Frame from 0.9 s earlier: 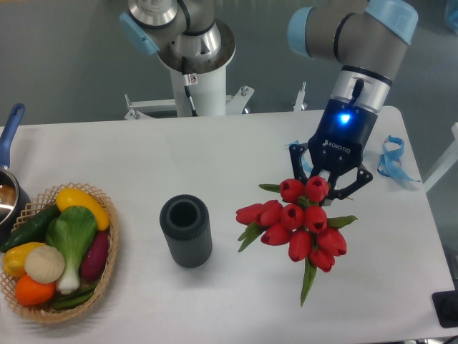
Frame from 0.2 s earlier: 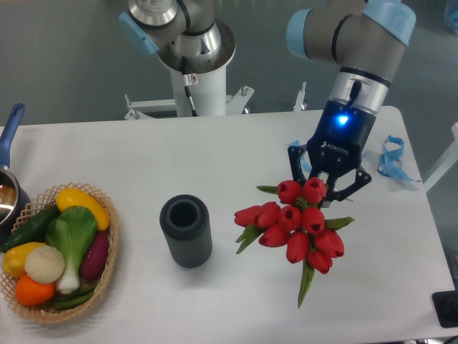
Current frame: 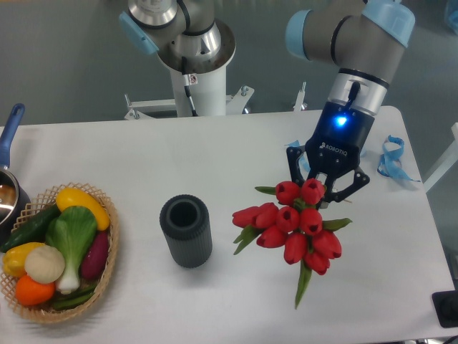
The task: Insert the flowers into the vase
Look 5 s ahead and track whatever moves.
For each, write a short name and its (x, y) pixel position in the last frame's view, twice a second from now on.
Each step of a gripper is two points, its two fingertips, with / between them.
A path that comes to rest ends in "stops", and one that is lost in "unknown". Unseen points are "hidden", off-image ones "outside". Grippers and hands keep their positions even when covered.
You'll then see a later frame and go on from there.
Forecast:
red tulip bouquet: (295, 229) (255, 214) (196, 156) (159, 134) (151, 143) (154, 161) (158, 179) (162, 197) (164, 205) (166, 214) (176, 218)
gripper: (312, 220)/(300, 215) (273, 220)/(262, 212) (211, 185)/(202, 176) (162, 157)/(154, 148) (158, 166)/(150, 156) (162, 184)/(155, 174) (161, 195)/(154, 184) (168, 211)/(161, 201) (169, 214)/(162, 205) (172, 221)/(165, 211) (189, 232)/(168, 203)

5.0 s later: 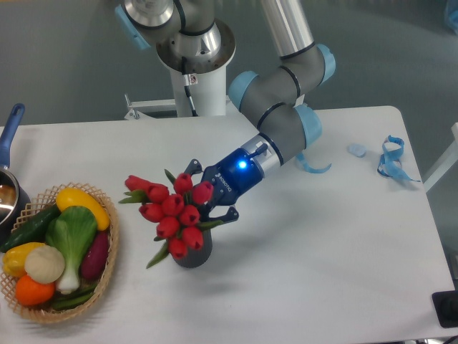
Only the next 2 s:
red tulip bouquet: (176, 218) (185, 215) (189, 214) stops
gripper: (189, 232)/(168, 203) (203, 232)/(175, 197) (224, 220)/(193, 189) (278, 197)/(241, 175) (386, 145)/(337, 136)

